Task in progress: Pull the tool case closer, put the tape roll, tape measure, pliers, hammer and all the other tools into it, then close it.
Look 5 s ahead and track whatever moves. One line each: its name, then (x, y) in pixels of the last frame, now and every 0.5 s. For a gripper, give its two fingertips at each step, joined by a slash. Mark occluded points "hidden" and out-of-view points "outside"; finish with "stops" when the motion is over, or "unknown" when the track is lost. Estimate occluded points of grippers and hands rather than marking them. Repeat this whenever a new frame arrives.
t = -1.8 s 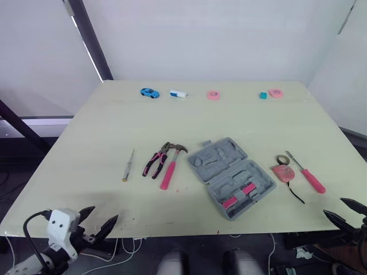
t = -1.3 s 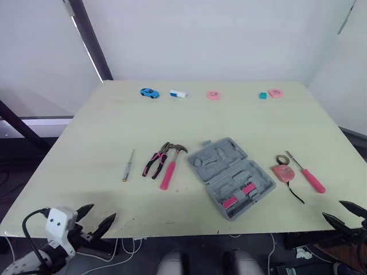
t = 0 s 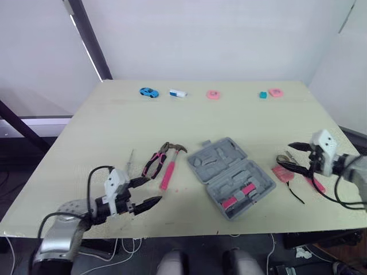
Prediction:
grey tool case: (231, 178) (231, 178) (231, 178) (231, 178) (231, 178) (230, 179) (227, 183) (226, 186) (222, 187) (218, 189) (215, 193)
left gripper: (151, 178)/(162, 197) (182, 190)/(181, 192) (188, 191)/(187, 192) (192, 192)/(190, 193) (195, 192)/(194, 194) (200, 191)/(199, 193) (201, 188)/(200, 191) (199, 185)/(198, 188) (196, 182)/(194, 185) (191, 181)/(190, 184) (188, 185)/(187, 187)
right gripper: (288, 145)/(276, 162) (259, 148)/(260, 150) (252, 155)/(252, 156) (249, 156)/(249, 158) (247, 157)/(247, 159) (245, 159)/(245, 161) (245, 165)/(245, 166) (247, 171)/(247, 173) (245, 178)/(245, 180) (243, 184)/(243, 186) (240, 187)/(240, 188)

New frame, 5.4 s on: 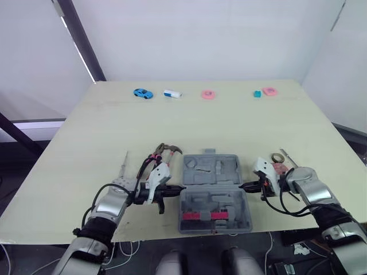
grey tool case: (214, 194) (212, 196) (213, 199) (214, 206) (214, 211) stops
left gripper: (186, 187)/(185, 190) (184, 189)/(183, 191) (184, 193)/(182, 196) (184, 200)/(182, 202) (184, 204)/(182, 206) (185, 204)/(183, 206) (186, 202)/(185, 205) (186, 202)/(184, 204) (175, 200)/(174, 202) (127, 191)/(126, 194) (102, 195)/(119, 203)
right gripper: (239, 186)/(239, 188) (237, 186)/(237, 188) (237, 189)/(237, 191) (238, 195)/(239, 197) (239, 200)/(240, 201) (240, 201)/(241, 203) (242, 201)/(242, 202) (248, 199)/(248, 201) (265, 197)/(265, 198) (306, 194)/(306, 197) (345, 201)/(328, 209)

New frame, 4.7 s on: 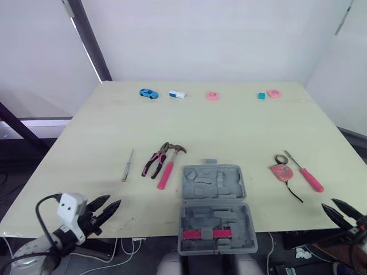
black tape roll: (282, 160) (282, 160) (282, 160) (282, 160) (282, 160) (281, 160) (278, 158) (277, 157) (268, 156) (242, 158) (205, 166)
left gripper: (110, 195)/(121, 200) (96, 195)/(117, 205) (125, 171)/(142, 188) (162, 158)/(175, 182) (176, 159)/(186, 186) (178, 160)/(189, 187) (178, 162)/(188, 189) (176, 164)/(187, 192) (172, 165)/(183, 193) (164, 165)/(176, 192) (145, 172)/(161, 194)
right gripper: (331, 198)/(321, 203) (354, 203)/(333, 212) (325, 168)/(310, 186) (294, 145)/(285, 161) (281, 151)/(271, 163) (277, 154)/(270, 165) (275, 154)/(270, 161) (275, 153)/(272, 159) (268, 153)/(265, 160) (244, 154)/(242, 162) (207, 162)/(206, 169)

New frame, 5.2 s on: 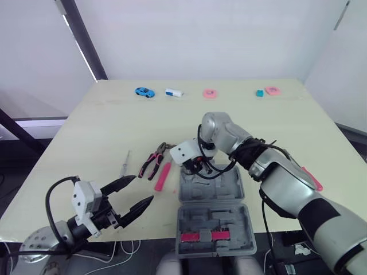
left gripper: (136, 176)/(154, 196) (135, 174)/(153, 194) (134, 175)/(153, 193) (134, 176)/(153, 195) (133, 176)/(152, 195) (132, 175)/(151, 193) (133, 173)/(152, 192) (133, 172)/(152, 191) (125, 172)/(144, 188) (106, 180)/(127, 191) (87, 202)/(109, 211)
right gripper: (191, 166)/(190, 173) (187, 171)/(185, 178) (187, 171)/(185, 178) (187, 172)/(187, 179) (184, 172)/(192, 181) (182, 163)/(184, 168) (183, 167)/(184, 173) (185, 161)/(184, 167) (217, 154)/(214, 159) (286, 175)/(277, 180) (343, 209)/(322, 216)

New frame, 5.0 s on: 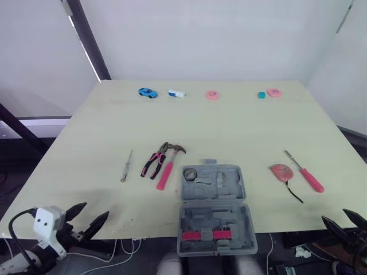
pink tape measure: (283, 172) (283, 172) (283, 172) (282, 175) (281, 182) (280, 189) (278, 196) (277, 203) (276, 209) (274, 202) (273, 190)
left gripper: (87, 202)/(109, 211) (112, 192)/(130, 207) (161, 182)/(169, 209) (182, 184)/(184, 219) (184, 184)/(184, 220) (186, 185)/(184, 221) (188, 185)/(185, 223) stops
right gripper: (343, 209)/(322, 216) (331, 200)/(310, 207) (307, 189)/(287, 195) (298, 187)/(280, 193) (295, 189)/(279, 199) (292, 192)/(279, 205) (289, 194)/(279, 211) (286, 197)/(278, 218) (283, 199)/(278, 224) (279, 191)/(275, 215) (275, 181)/(271, 201)

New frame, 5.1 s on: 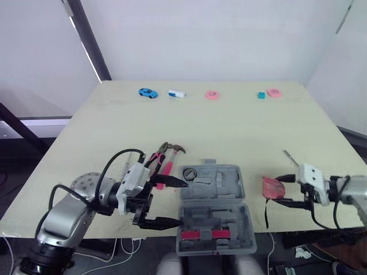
pink tape measure: (273, 188) (251, 178) (231, 174) (231, 174) (231, 174) stops
left gripper: (189, 186)/(184, 223) (177, 178)/(180, 211) (166, 174)/(175, 202) (166, 170)/(175, 198) (166, 170)/(175, 199) (166, 170)/(175, 199) (166, 170)/(175, 198) (166, 171)/(174, 199) (158, 171)/(169, 197) (124, 168)/(142, 183) (91, 179)/(115, 186)
right gripper: (274, 179)/(271, 199) (253, 170)/(253, 188) (233, 166)/(236, 181) (232, 167)/(234, 181) (233, 164)/(235, 178) (229, 164)/(229, 176) (226, 164)/(224, 174) (227, 167)/(225, 176) (233, 167)/(230, 176) (268, 166)/(262, 174) (323, 195)/(311, 202)

